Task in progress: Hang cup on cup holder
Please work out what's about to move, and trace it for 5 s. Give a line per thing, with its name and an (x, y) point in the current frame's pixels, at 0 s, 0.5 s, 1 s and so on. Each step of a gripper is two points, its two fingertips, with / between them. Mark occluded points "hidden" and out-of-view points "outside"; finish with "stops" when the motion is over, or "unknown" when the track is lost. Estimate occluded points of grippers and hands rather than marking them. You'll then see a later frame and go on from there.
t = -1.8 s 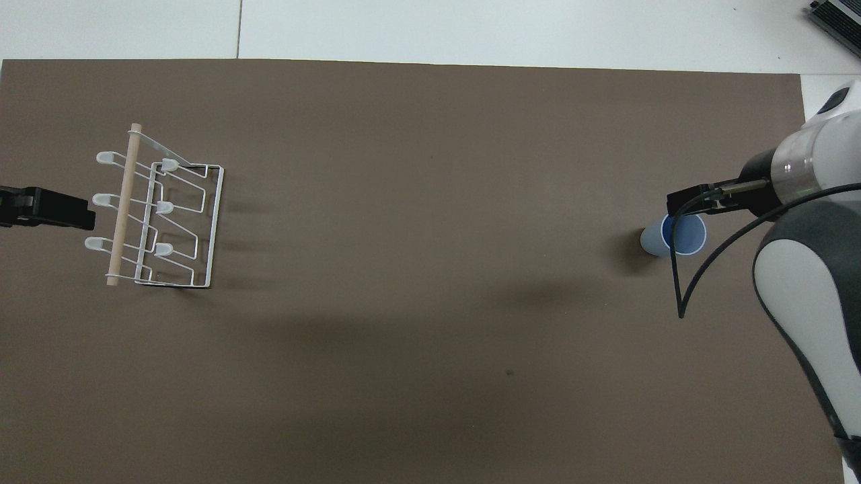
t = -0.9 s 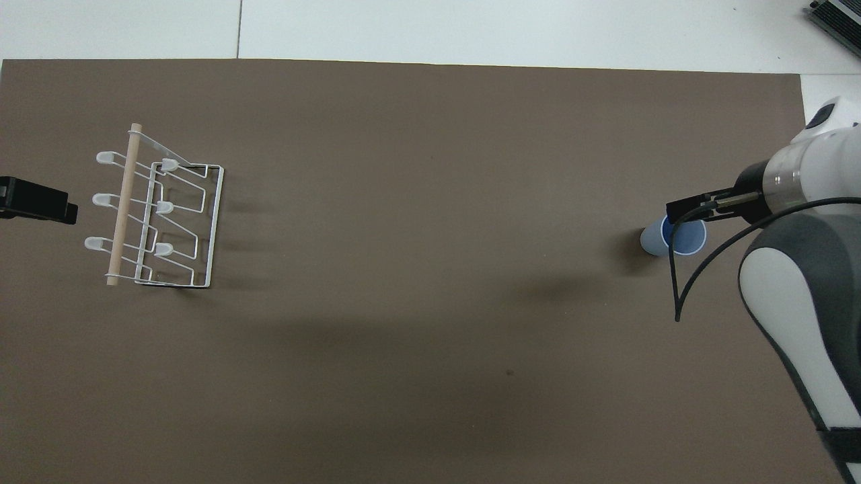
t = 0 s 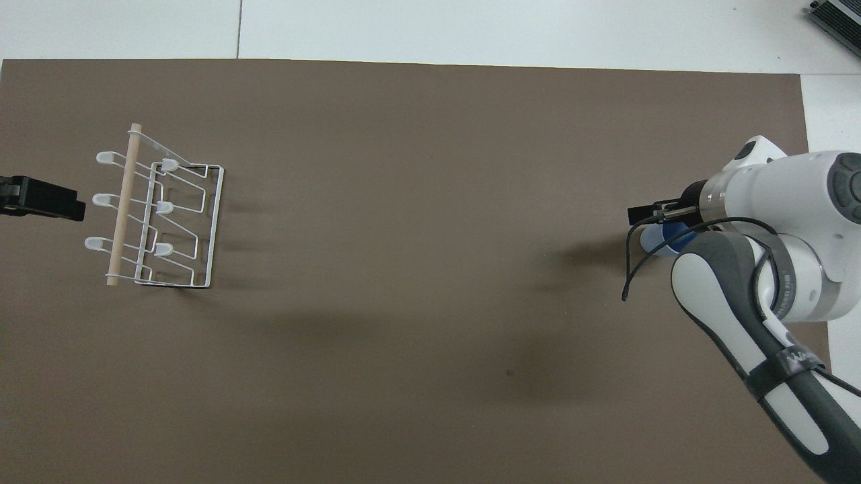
blue cup: (673, 237) (672, 235) (672, 228) (669, 218) (655, 179) (573, 158) (485, 178) (393, 239) (343, 269) (332, 267) (325, 267)
robot's left gripper: (74, 209)/outside (73, 210)/outside (70, 211)/outside (71, 212)/outside (75, 222)/outside (109, 264)/(35, 254) (162, 264)/(101, 256) (227, 301)/(185, 254) (265, 347)/(253, 276) (293, 339)/(283, 266) (281, 309)/(270, 236)
robot's right gripper: (681, 208)/(631, 215) (667, 217)/(620, 223) (654, 224)/(621, 228) (646, 223)/(641, 224) (649, 185)/(644, 186) (554, 156)/(550, 155) (475, 167)/(472, 166) (377, 222)/(373, 219) (330, 245)/(325, 241) (312, 242)/(307, 237) (307, 244)/(302, 239)

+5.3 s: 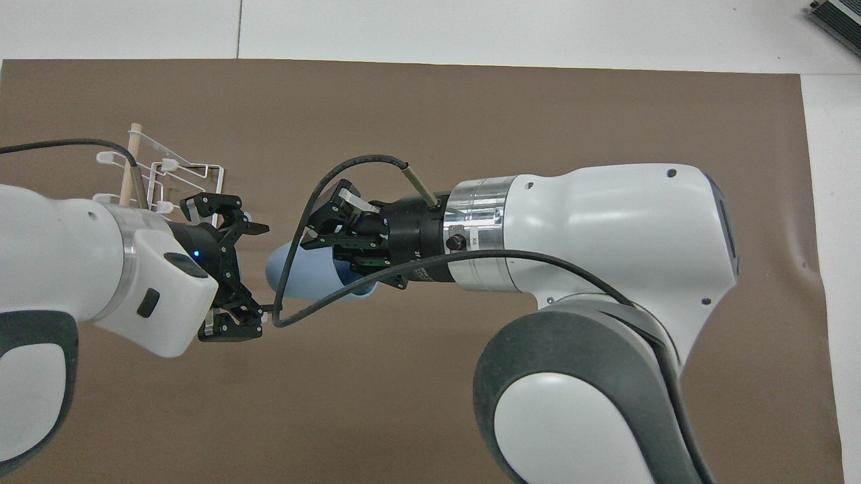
blue cup: (321, 270) (323, 270) (326, 268) (326, 268) (327, 269) (329, 270) (331, 276) (305, 278) (231, 267) (184, 243) (146, 210)
robot's left gripper: (271, 302)/(259, 230) (292, 303)/(279, 232) (314, 310)/(301, 238) (330, 311)/(314, 238) (336, 300)/(321, 239) (336, 299)/(322, 240) (343, 314)/(331, 255) (304, 314)/(292, 258) (221, 304)/(201, 250) (168, 282)/(142, 229) (150, 230)/(150, 177)
robot's right gripper: (307, 244)/(302, 239) (308, 243)/(303, 238) (308, 240)/(304, 234) (308, 240)/(303, 234) (307, 243)/(302, 238) (308, 243)/(303, 238) (330, 253)/(293, 214) (349, 253)/(299, 199) (412, 212)/(356, 186) (487, 189)/(425, 189) (638, 208)/(569, 215)

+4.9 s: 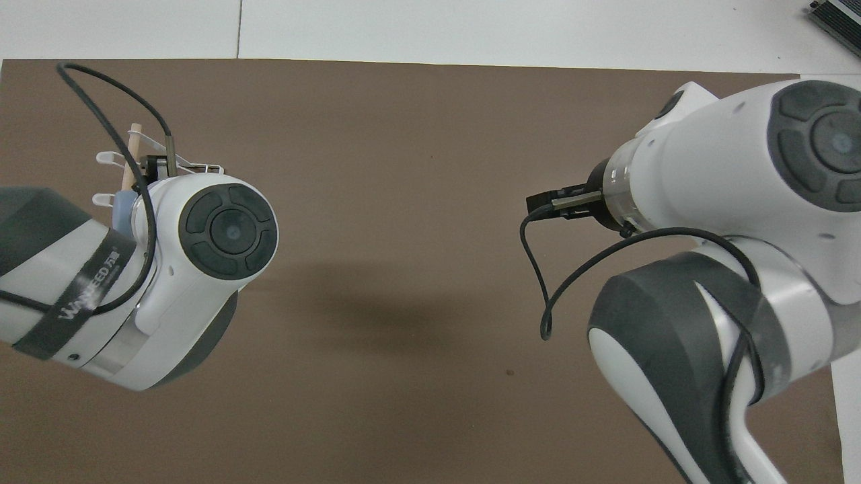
blue cup: (147, 216) (142, 188) (114, 156) (108, 144) (102, 141) (88, 134) (88, 130) (99, 136) (105, 142) hidden hidden
robot's left gripper: (152, 242)/(147, 188) (143, 216)/(146, 164) (117, 179)/(120, 128) (114, 166)/(118, 118) (99, 165)/(103, 115) (86, 160)/(90, 111) (80, 151)/(89, 102) (93, 159)/(104, 112) (103, 168)/(116, 122) (109, 171)/(128, 115) (105, 180)/(118, 121)
robot's right gripper: (609, 198)/(542, 208) (718, 217)/(650, 216) (750, 228)/(684, 225) stops

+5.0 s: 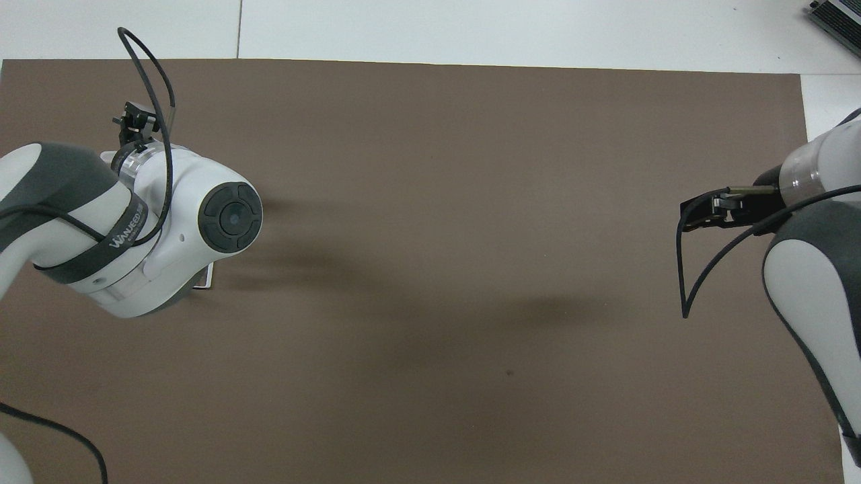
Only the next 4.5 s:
robot's left gripper: (105, 181)/(117, 122) (111, 215)/(99, 152) (68, 265)/(33, 202) (71, 259)/(26, 196) (100, 245)/(34, 211) (82, 245)/(11, 218) (85, 224)/(8, 206) (105, 251)/(33, 237) (115, 246)/(41, 241) (113, 242)/(37, 236)

